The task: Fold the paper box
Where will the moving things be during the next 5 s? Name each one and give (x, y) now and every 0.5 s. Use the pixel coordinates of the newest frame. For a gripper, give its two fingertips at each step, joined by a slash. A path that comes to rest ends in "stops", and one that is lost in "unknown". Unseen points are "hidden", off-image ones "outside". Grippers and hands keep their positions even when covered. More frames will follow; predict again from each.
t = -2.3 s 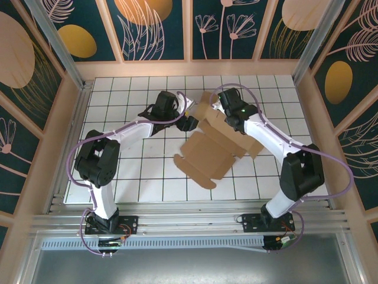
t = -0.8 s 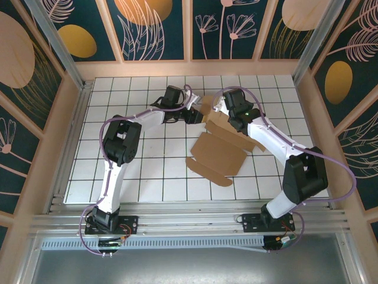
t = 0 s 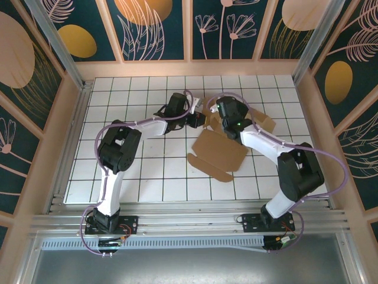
brown cardboard box: (227, 137) (227, 139) (224, 142) (219, 145) (217, 146) stops
robot's left gripper: (206, 119)/(206, 119) (206, 123)/(206, 123) (203, 130)/(203, 130) (201, 130)/(202, 130) (202, 130)/(202, 130) (202, 130)/(202, 130) (201, 129)/(203, 131) (195, 124)/(203, 128) (179, 99)/(185, 99) (192, 119)/(196, 121) (202, 122)/(205, 126)
robot's right gripper: (241, 106)/(241, 106) (239, 110)/(239, 109) (234, 118)/(235, 117) (217, 130)/(229, 115) (234, 96)/(249, 94) (232, 118)/(240, 122) (228, 121)/(235, 125) (226, 123)/(232, 126) stops

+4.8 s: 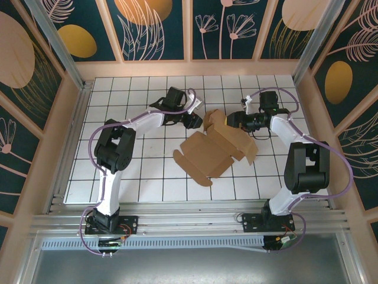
brown cardboard box: (216, 147) (216, 148) (212, 144) (211, 142) (211, 139) (210, 137) (210, 138) (210, 141) (212, 140) (210, 137) (209, 136)
robot's left gripper: (199, 120)/(203, 123) (205, 124)/(208, 127) (209, 123)/(212, 127) (211, 121)/(214, 127) (217, 118)/(219, 122) (219, 116)/(219, 116) (213, 118)/(213, 118) (211, 120)/(214, 122) (213, 118)/(213, 118) (213, 115)/(216, 117) (219, 113)/(222, 116)
robot's right gripper: (225, 123)/(232, 126) (223, 124)/(230, 126) (223, 123)/(230, 126) (224, 121)/(231, 125) (225, 120)/(231, 124) (225, 119)/(232, 123) (224, 114)/(231, 119) (221, 117)/(227, 121) stops

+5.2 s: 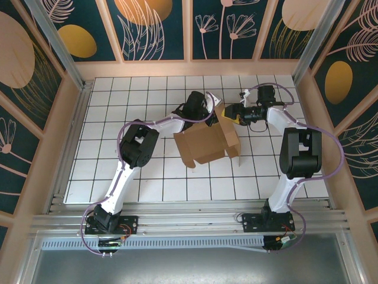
brown cardboard box: (209, 136) (210, 136) (210, 137) (210, 137) (210, 137) (210, 137) (211, 137) (213, 136) (216, 138) (217, 135) (218, 133)
robot's left gripper: (220, 113)/(222, 115) (217, 111)/(221, 114) (216, 112)/(219, 115) (210, 116)/(214, 118) (205, 86)/(214, 87) (202, 89)/(212, 91) (207, 96)/(219, 98) (213, 103)/(222, 104) (205, 108)/(214, 108) (197, 115)/(208, 114) (189, 99)/(201, 95)
robot's right gripper: (222, 115)/(228, 119) (222, 115)/(228, 118) (221, 114)/(228, 119) (222, 108)/(231, 116) (243, 101)/(254, 112) (230, 128)/(236, 143) (229, 123)/(235, 139) (232, 120)/(238, 133) (228, 114)/(236, 124) (228, 107)/(234, 113) (227, 105)/(233, 107)

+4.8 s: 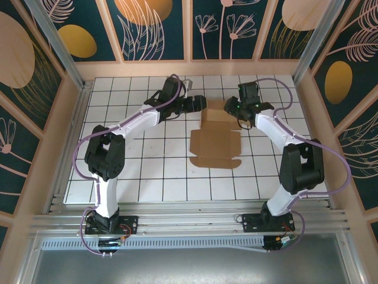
brown cardboard box: (217, 133) (219, 133) (219, 133) (220, 131) (221, 130) (222, 128) stops
robot's left gripper: (192, 105)/(204, 103) (195, 104)/(204, 101) (198, 106)/(205, 103) (198, 106)/(205, 104) (198, 103)/(205, 100) (198, 104)/(205, 101) (197, 104)/(204, 101) (197, 103)/(204, 100) (197, 103)/(204, 100) (196, 104)/(205, 100) (188, 103)/(199, 97)
robot's right gripper: (228, 107)/(233, 110) (225, 105)/(235, 108) (236, 100)/(248, 106) (238, 125)/(246, 132) (234, 118)/(244, 125) (233, 115)/(241, 121) (232, 113)/(237, 116) (224, 114)/(229, 114) (214, 117)/(220, 116) (222, 120)/(232, 119) (235, 100)/(246, 103)

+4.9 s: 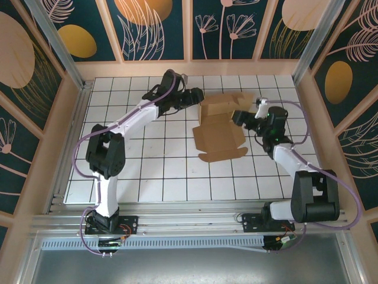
brown cardboard box: (221, 126) (221, 127) (221, 126) (220, 126) (219, 125) (219, 124) (220, 123) (221, 122) (223, 121) (223, 121) (217, 119)
robot's left gripper: (190, 102)/(202, 97) (196, 107)/(207, 100) (199, 107)/(207, 102) (198, 105)/(205, 101) (198, 104)/(205, 100) (198, 104)/(206, 99) (198, 103)/(206, 99) (200, 100)/(208, 96) (193, 100)/(204, 94) (199, 97)/(206, 94) (200, 97)/(206, 93)
robot's right gripper: (234, 112)/(246, 113) (230, 88)/(242, 97) (225, 94)/(232, 99) (226, 97)/(227, 97) (228, 97)/(233, 102) (242, 111)/(248, 117) (234, 112)/(242, 116) (233, 112)/(241, 117) (234, 110)/(240, 114) (236, 110)/(239, 112) (230, 110)/(234, 111)

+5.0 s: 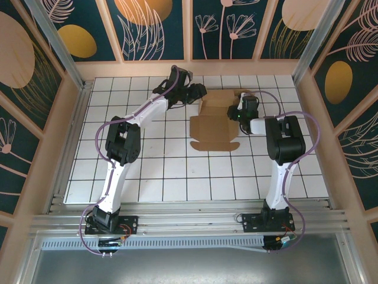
robot's right gripper: (230, 110)/(234, 111) (226, 112)/(230, 112) (223, 112)/(229, 112) (223, 112)/(227, 113) (222, 113)/(226, 113) (218, 114)/(223, 114) (216, 111)/(222, 112) (222, 113)/(228, 115) (230, 105)/(237, 106) (247, 95)/(265, 95) (242, 104)/(252, 104)

